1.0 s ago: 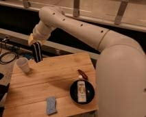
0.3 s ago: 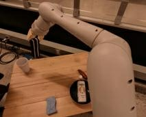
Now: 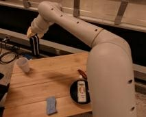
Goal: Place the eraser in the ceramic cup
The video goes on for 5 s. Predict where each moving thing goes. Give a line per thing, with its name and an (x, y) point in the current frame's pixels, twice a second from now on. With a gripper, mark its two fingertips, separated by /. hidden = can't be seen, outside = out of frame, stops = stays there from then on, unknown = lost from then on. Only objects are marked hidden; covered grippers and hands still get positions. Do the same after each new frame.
black eraser with white stripes: (34, 45) (32, 43) (28, 42) (24, 47) (23, 48) (22, 49) (21, 49) (20, 50) (19, 51) (17, 51) (17, 51)
robot's right gripper: (32, 38)/(33, 39) (29, 36)/(30, 36) (25, 35)/(26, 36) (22, 40)/(23, 41) (20, 45)/(21, 45) (18, 47)/(19, 47) (17, 48)/(18, 48) (18, 48)/(19, 47) (16, 46)/(17, 46) (15, 45)/(16, 45) (15, 45)/(16, 45)

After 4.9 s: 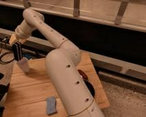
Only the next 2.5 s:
black eraser with white stripes: (17, 51) (17, 51) (17, 50) (20, 55) (20, 56) (21, 57)
robot's right gripper: (15, 45)/(16, 45) (13, 45)/(17, 45) (14, 44)/(16, 44) (14, 49)/(21, 49) (12, 50)/(25, 51) (11, 50)/(26, 52)

